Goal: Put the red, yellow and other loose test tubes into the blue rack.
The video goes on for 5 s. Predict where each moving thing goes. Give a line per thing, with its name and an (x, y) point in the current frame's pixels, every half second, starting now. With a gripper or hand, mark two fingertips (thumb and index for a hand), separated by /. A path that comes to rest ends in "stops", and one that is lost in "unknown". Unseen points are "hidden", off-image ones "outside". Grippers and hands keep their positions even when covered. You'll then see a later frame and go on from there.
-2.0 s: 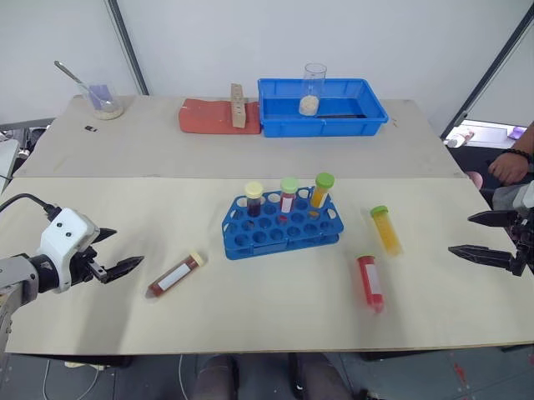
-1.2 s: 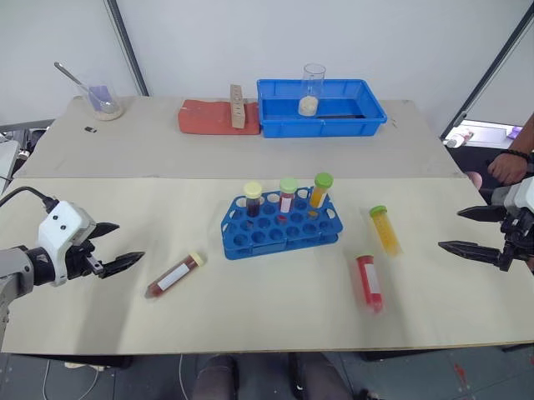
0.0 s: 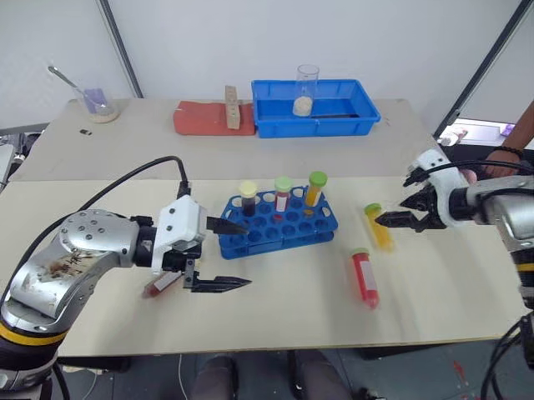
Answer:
yellow test tube with green cap: (380, 227) (381, 227) (379, 220) (348, 200) (330, 203) (321, 202) (322, 206) (326, 213) stops
red test tube with pale green cap: (365, 278) (365, 278) (365, 278) (365, 278) (365, 278) (365, 278) (365, 278) (365, 278) (365, 278) (365, 278) (377, 279)
left gripper: (249, 231)/(252, 282) (261, 239)/(263, 289) (255, 236)/(259, 285) (236, 218)/(245, 262) (246, 217)/(255, 258) (248, 219)/(258, 259) (252, 216)/(263, 255) (255, 211)/(270, 249) (254, 238)/(261, 282) (270, 260)/(272, 308) (270, 266)/(273, 315)
right gripper: (399, 204)/(375, 220) (385, 212)/(366, 224) (375, 207)/(363, 217) (346, 185)/(332, 195) (334, 187)/(316, 194) (327, 187)/(308, 192) (331, 188)/(308, 197) (340, 192)/(310, 208) (378, 237)/(347, 253) (384, 258)/(358, 267) (376, 261)/(359, 270)
human hand on the right: outside (524, 215)/(517, 225) outside outside (509, 233)/(501, 232) (522, 225)/(499, 227) (524, 220)/(499, 227) (520, 219)/(503, 233) (515, 218)/(499, 229) (520, 227)/(506, 238) outside

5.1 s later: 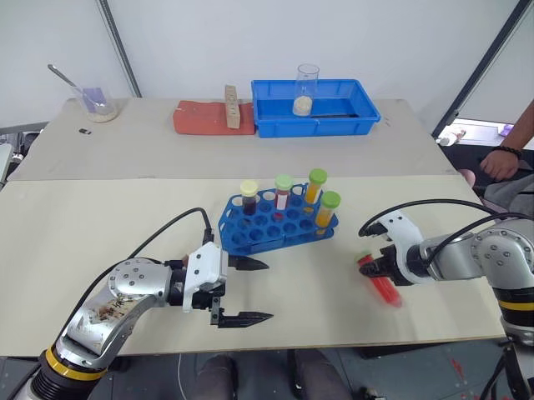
red test tube with pale green cap: (380, 279) (327, 257) (294, 211) (292, 206) (290, 209) (290, 214) (291, 221) (295, 221) stops
brown test tube with cream cap: (170, 277) (170, 277) (170, 277) (170, 277) (170, 277) (170, 277) (171, 276) (175, 273) (177, 271) (180, 262) (201, 233)
left gripper: (270, 267)/(274, 316) (243, 238)/(253, 279) (234, 220)/(246, 260) (237, 224)/(246, 265) (238, 226)/(246, 267) (233, 224)/(243, 264) (211, 226)/(222, 263) (186, 245)/(199, 278) (177, 255)/(189, 281) (182, 255)/(189, 268) (206, 224)/(215, 237)
right gripper: (375, 262)/(359, 270) (325, 238)/(308, 248) (301, 193)/(280, 198) (301, 189)/(280, 193) (300, 192)/(278, 195) (302, 201)/(279, 207) (303, 216)/(276, 237) (285, 242)/(270, 278) (273, 259)/(264, 303) (276, 260)/(266, 303) (295, 261)/(286, 303)
human hand on the left: (480, 167)/(486, 173) (479, 166)/(485, 173) (478, 166)/(484, 173) (478, 166)/(484, 173) (479, 167)/(485, 173) (480, 167)/(486, 174) (479, 170)/(483, 175) (490, 188)/(483, 190) (501, 209)/(483, 203) (497, 214)/(486, 207) (500, 215)/(487, 208)
human hand on the right: outside (516, 225)/(508, 235) (514, 225)/(503, 233) (511, 226)/(502, 234) (509, 225)/(504, 236) (513, 226)/(504, 236) (512, 226)/(504, 235) (521, 232)/(509, 239) (526, 235)/(511, 242) (527, 237)/(512, 242) (529, 239)/(515, 244)

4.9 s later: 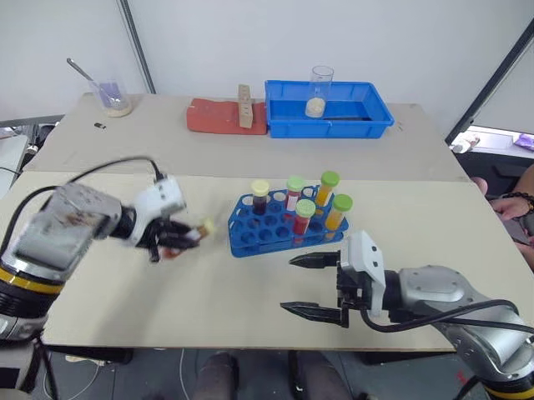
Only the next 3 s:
brown test tube with cream cap: (187, 239) (257, 207) (271, 211) (272, 213) (268, 216) (261, 224) (262, 227)
left gripper: (193, 230)/(200, 244) (261, 198)/(272, 209) (272, 201)/(283, 213) (273, 203)/(284, 215) (265, 207)/(281, 217) (248, 213)/(267, 230) (217, 212)/(234, 243)
right gripper: (289, 262)/(279, 304) (320, 258)/(311, 299) (328, 260)/(317, 301) (330, 256)/(318, 296) (331, 248)/(317, 286) (332, 234)/(317, 271) (340, 232)/(327, 267)
human hand on the left: (501, 218)/(489, 210) (498, 201)/(480, 198) (485, 183)/(480, 176) (482, 173)/(486, 181) stops
human hand on the right: (530, 240)/(516, 244) (526, 235)/(511, 242) (525, 234)/(512, 244) (524, 235)/(514, 247) (523, 237)/(513, 248) (521, 237)/(514, 249) (519, 242)/(517, 251)

